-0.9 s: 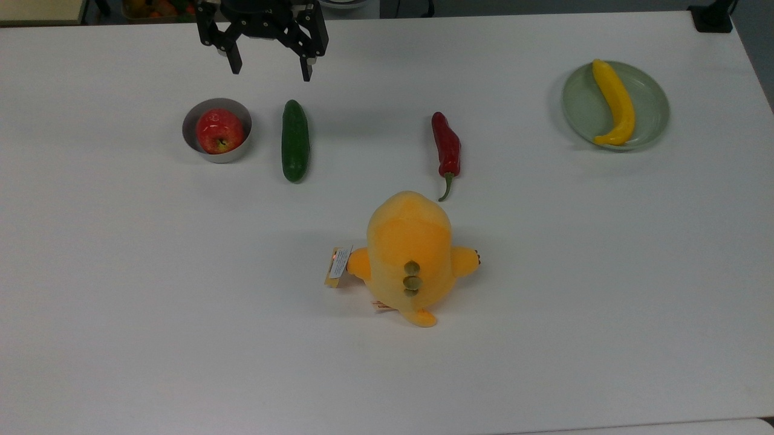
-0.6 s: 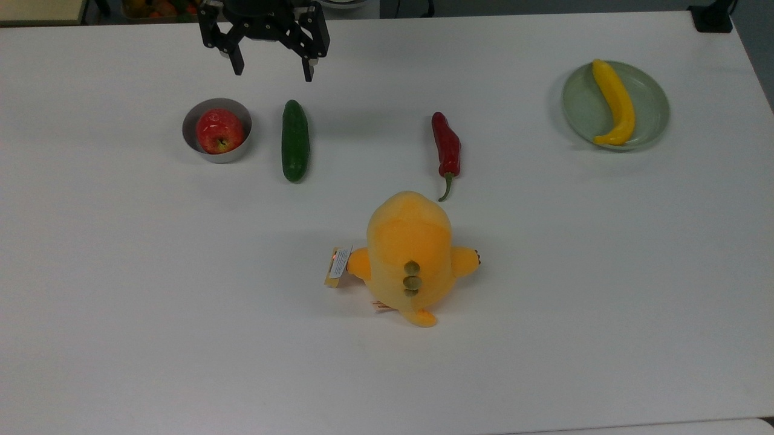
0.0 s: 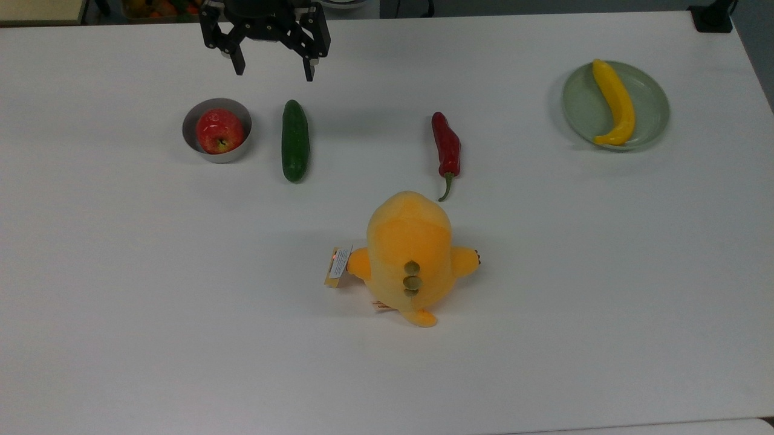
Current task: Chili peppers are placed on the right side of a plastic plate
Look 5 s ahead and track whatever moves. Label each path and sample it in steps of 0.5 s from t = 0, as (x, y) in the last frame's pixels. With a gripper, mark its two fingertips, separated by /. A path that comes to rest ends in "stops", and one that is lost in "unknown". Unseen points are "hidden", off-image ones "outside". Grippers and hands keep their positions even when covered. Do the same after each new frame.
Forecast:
red chili pepper: (447, 149) (447, 149) (447, 149) (447, 149) (447, 149) (444, 149) (455, 142) (511, 109) (534, 96) (531, 103) (526, 105)
gripper: (244, 72)/(307, 78) (248, 74)/(310, 79) (319, 96)/(378, 96) (389, 105)/(443, 106) (421, 134)/(471, 134) (434, 155)/(455, 156) (440, 152)/(461, 153) (502, 114)/(523, 114) (525, 101)/(545, 101) (516, 100)/(557, 101) (516, 97)/(565, 97)

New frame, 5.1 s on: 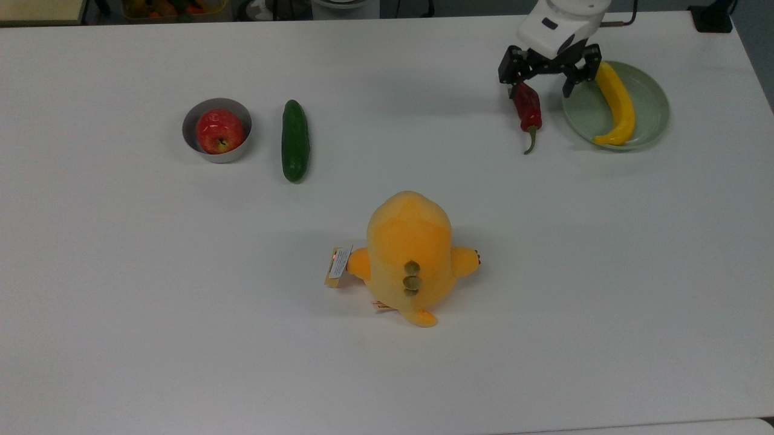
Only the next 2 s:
gripper: (514, 94)/(564, 93) (434, 56)/(490, 60) (317, 39)/(378, 55) (246, 39)/(307, 51) (245, 51)/(305, 61)

